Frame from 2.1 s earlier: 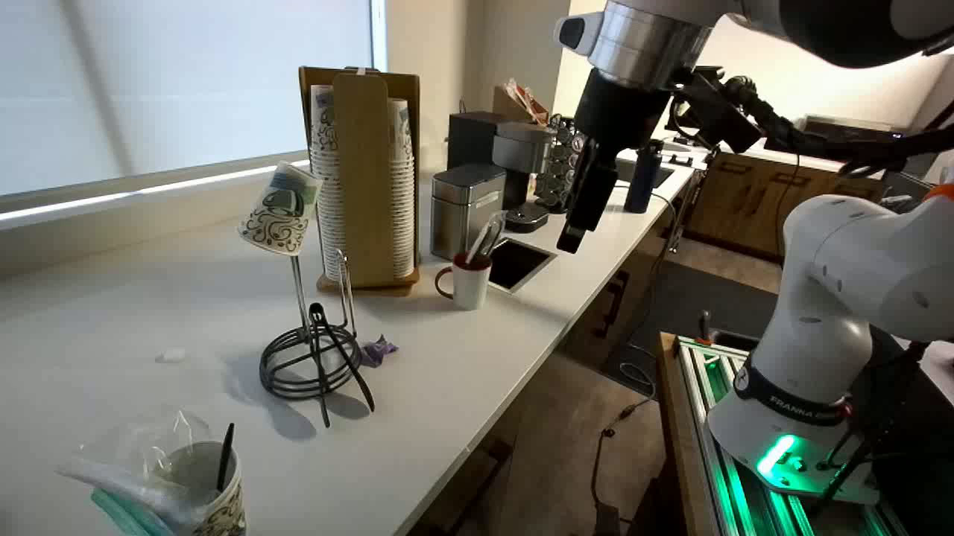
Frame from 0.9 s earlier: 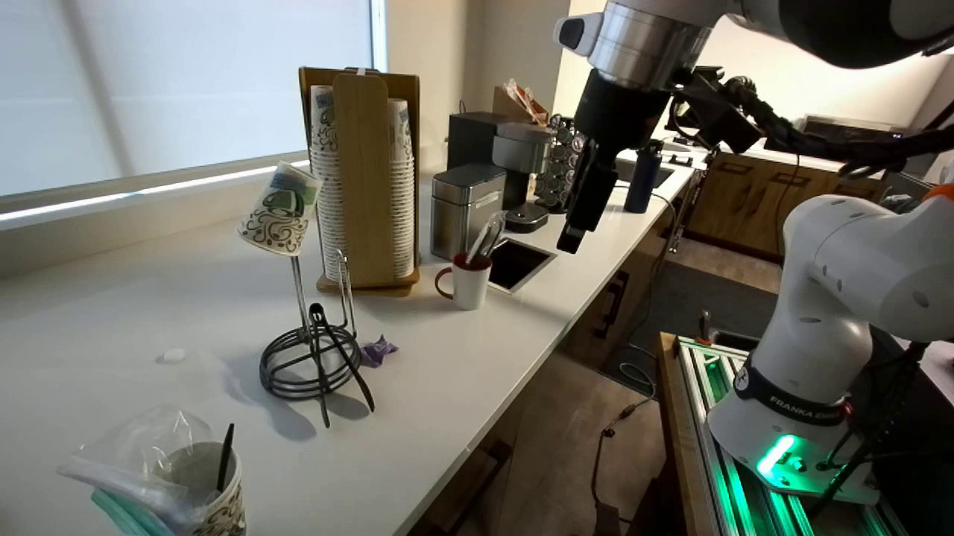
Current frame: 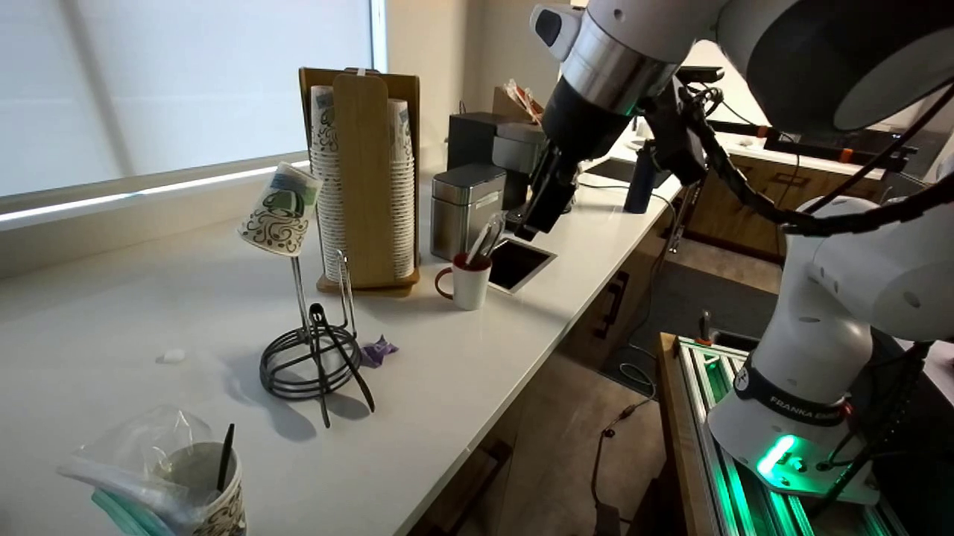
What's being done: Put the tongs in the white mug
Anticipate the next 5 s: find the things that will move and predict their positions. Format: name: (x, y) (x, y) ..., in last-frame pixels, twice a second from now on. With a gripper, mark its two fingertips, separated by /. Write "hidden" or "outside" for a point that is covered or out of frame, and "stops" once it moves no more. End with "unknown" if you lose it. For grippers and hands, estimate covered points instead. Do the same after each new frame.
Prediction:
gripper: (533, 185)/(522, 233) (532, 193)/(520, 241) (543, 257)/(524, 306) (543, 263)/(520, 309) (509, 299)/(468, 331) (475, 315)/(427, 336) (473, 315)/(424, 337) (441, 314)/(393, 330) (421, 333)/(373, 351) (398, 347)/(348, 359) (383, 381)/(342, 389)

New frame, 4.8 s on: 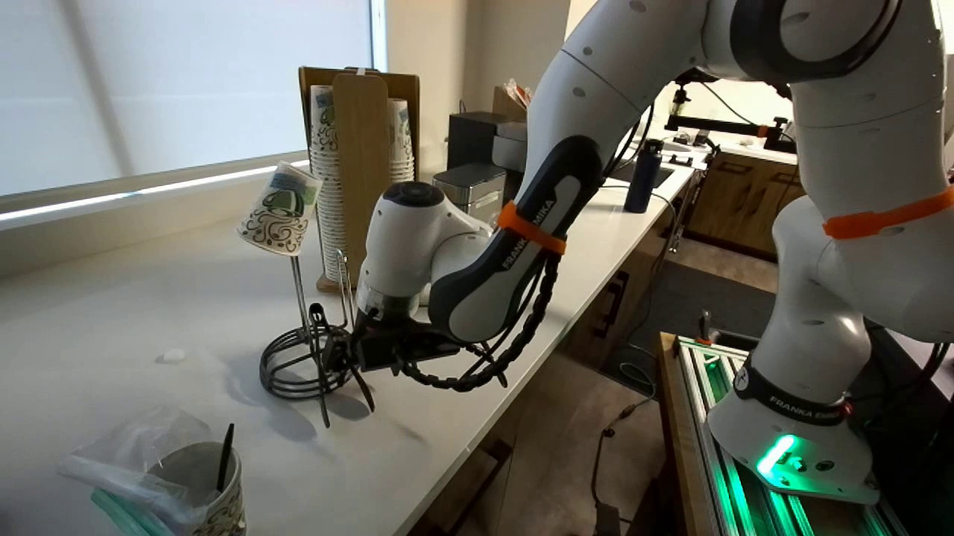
black tongs: (332, 363) (332, 363) (321, 361) (314, 337) (309, 302) (306, 276) (355, 260) (389, 246) (416, 236) (430, 234) (435, 229)
gripper: (392, 371)/(341, 382) (369, 383)/(346, 388) (341, 388)/(337, 389) (334, 363)/(329, 364) (327, 330)/(323, 330) (326, 306)/(321, 306) (366, 293)/(361, 292) (404, 272)/(400, 269) (413, 268)/(410, 264) (417, 261)/(414, 257) (417, 260)/(415, 256)

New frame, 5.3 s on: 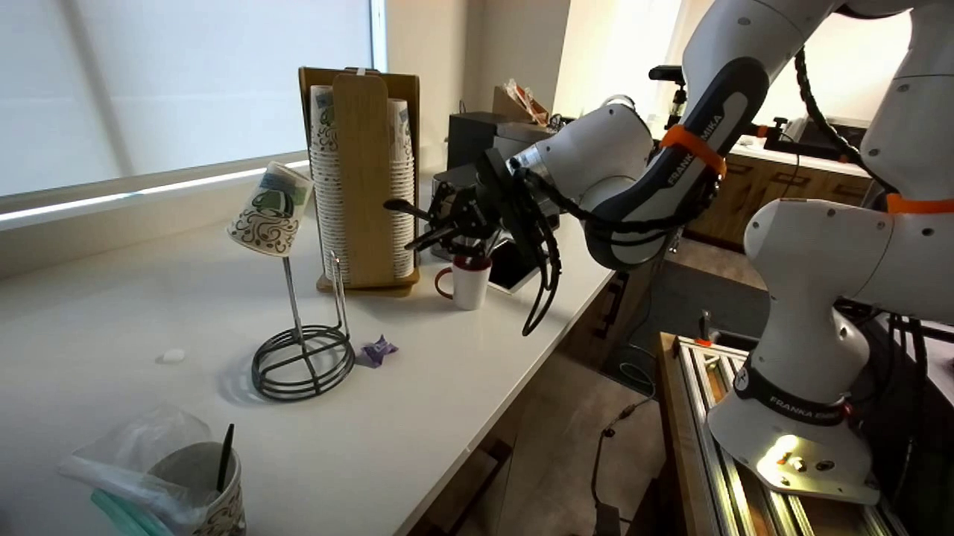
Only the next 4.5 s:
black tongs: (438, 225) (442, 214) (449, 213) (455, 213) (457, 221) (459, 230) (464, 239) (467, 245) (465, 247) (461, 249)
gripper: (418, 251)/(415, 247) (421, 234)/(419, 229) (432, 219)/(431, 215) (442, 220)/(441, 217) (444, 234)/(444, 231) (445, 239)/(445, 236) (449, 243)/(448, 240) (452, 250)/(452, 247) (452, 251)/(450, 233) (451, 237)/(442, 196)

